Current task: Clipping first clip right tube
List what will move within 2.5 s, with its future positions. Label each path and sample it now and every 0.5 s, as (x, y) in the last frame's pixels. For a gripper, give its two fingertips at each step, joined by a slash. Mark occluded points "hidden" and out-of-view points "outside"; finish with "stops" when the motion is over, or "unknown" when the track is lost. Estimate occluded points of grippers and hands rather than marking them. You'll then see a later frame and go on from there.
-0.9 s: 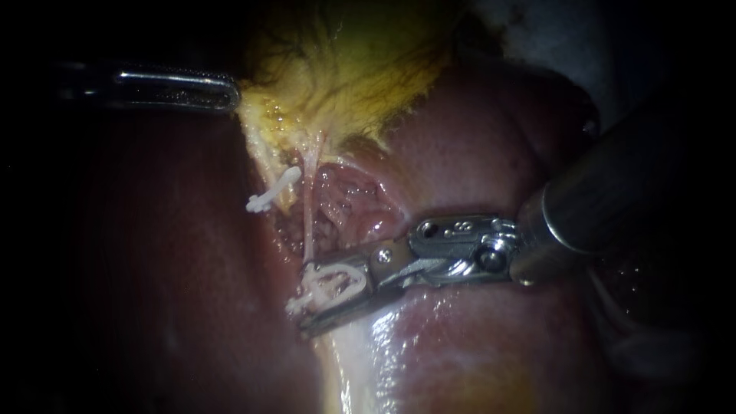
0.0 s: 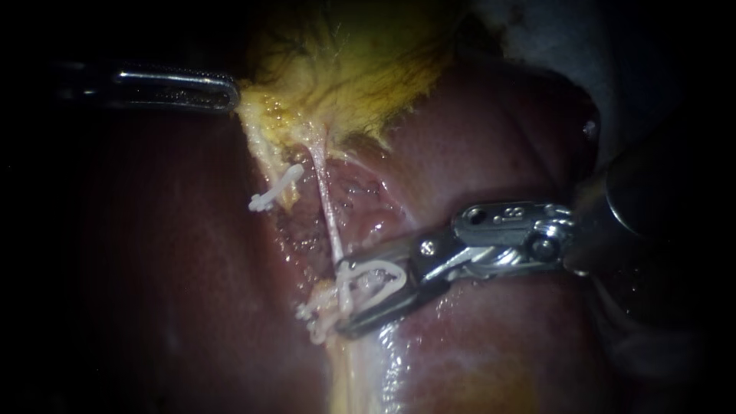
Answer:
white surgical clip: (371, 285) (380, 276) (369, 268) (345, 276) (337, 303) (336, 308)
right gripper: (340, 266)/(342, 332) (349, 257)/(353, 322) (338, 256)/(342, 312) (312, 269)/(320, 322) (300, 295)/(320, 350) (298, 302)/(322, 355)

